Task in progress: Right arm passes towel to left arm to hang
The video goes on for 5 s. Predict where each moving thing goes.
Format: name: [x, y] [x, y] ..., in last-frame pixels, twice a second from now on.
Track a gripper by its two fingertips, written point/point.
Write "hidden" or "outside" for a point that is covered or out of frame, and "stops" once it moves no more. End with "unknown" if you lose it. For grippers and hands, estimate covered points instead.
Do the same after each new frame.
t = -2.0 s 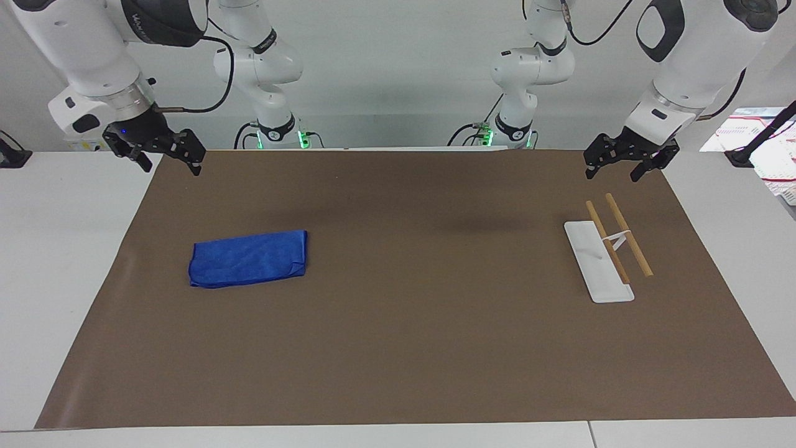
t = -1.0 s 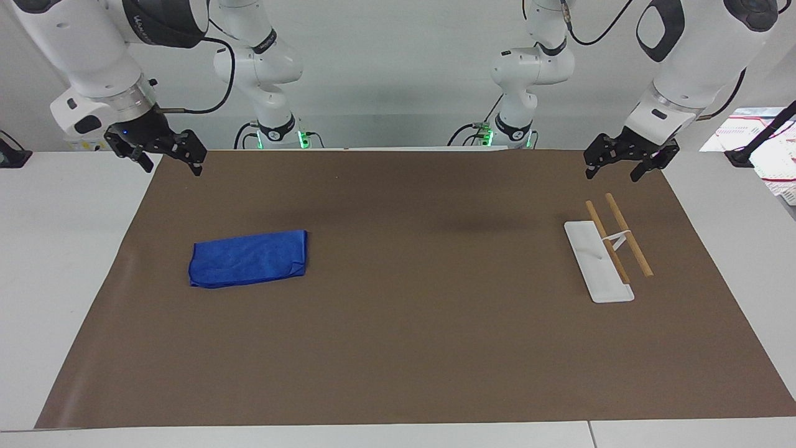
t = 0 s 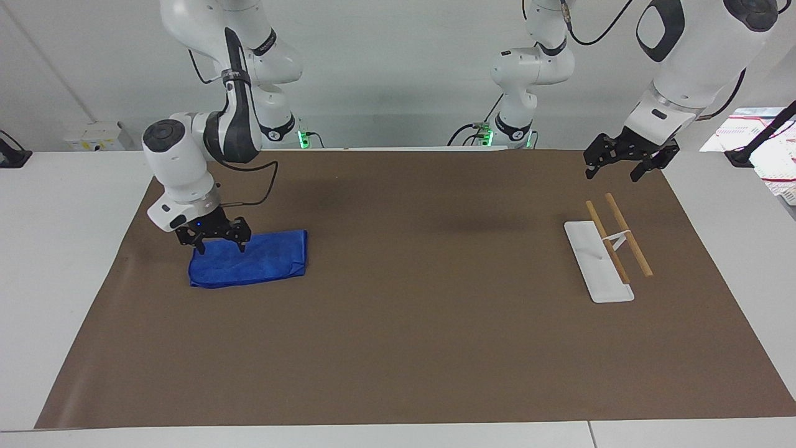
blue towel: [249, 259] [249, 259] [249, 259] [248, 259] [249, 258] [270, 255] [334, 247] [422, 242] [469, 227] [487, 218] [488, 214]
robot's left gripper: [591, 176]/[632, 178] [591, 176]/[632, 178] [591, 176]/[632, 178] [591, 176]/[632, 178] [591, 176]/[632, 178] [591, 176]/[632, 178] [591, 176]/[632, 178] [591, 176]/[632, 178] [589, 181]/[628, 180] [553, 210]/[564, 190] [523, 226]/[519, 198]
robot's right gripper: [204, 251]/[241, 249] [208, 255]/[243, 250] [213, 260]/[247, 255] [221, 261]/[243, 258] [228, 256]/[229, 255] [245, 236]/[246, 236] [326, 233]/[327, 233] [422, 222]/[423, 222] [467, 215]/[468, 215] [485, 200]/[485, 201] [485, 202]/[485, 202]

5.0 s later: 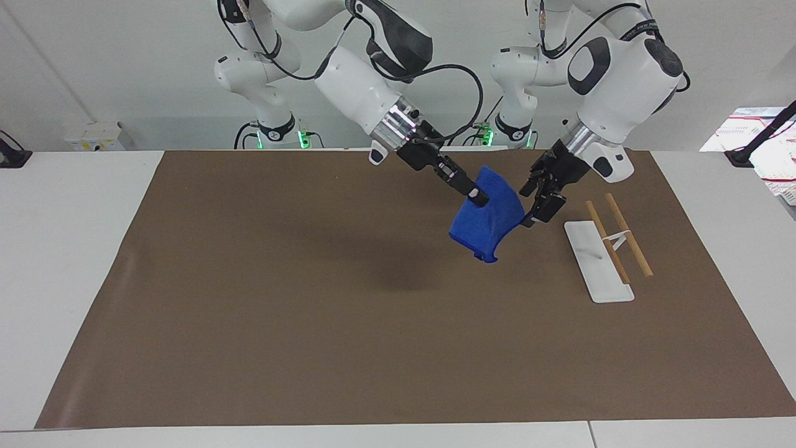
blue towel: [488, 214] [488, 215] [490, 218] [515, 233] [565, 250] [606, 248] [629, 246] [642, 244] [644, 244] [627, 249] [619, 253]
robot's left gripper: [525, 225]/[522, 197] [515, 231]/[511, 210] [520, 226]/[520, 225] [540, 231]/[540, 230] [590, 236]/[590, 236] [646, 233]/[646, 233] [678, 230]/[678, 230] [704, 233]/[704, 233] [712, 232]/[713, 231] [672, 233]/[673, 232] [669, 237]/[673, 227]
robot's right gripper: [485, 202]/[485, 202] [484, 203]/[485, 203] [484, 205]/[484, 206] [464, 216]/[471, 222] [375, 257]/[391, 263] [304, 273]/[326, 275] [245, 267]/[282, 268] [193, 226]/[236, 230] [158, 180]/[203, 186] [163, 180]/[207, 187] [162, 172]/[206, 179]

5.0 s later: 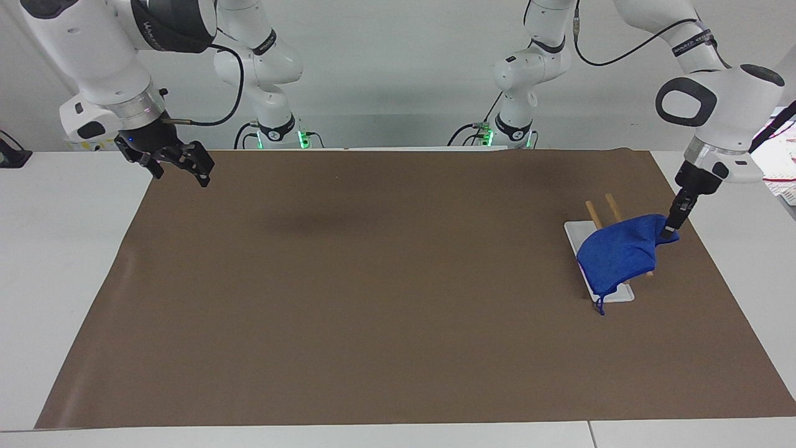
robot's left gripper: [666, 237]/[669, 228] [696, 220]/[711, 203] [629, 223]/[661, 216] [602, 202]/[641, 200] [601, 189]/[642, 187] [600, 183]/[641, 183] stops

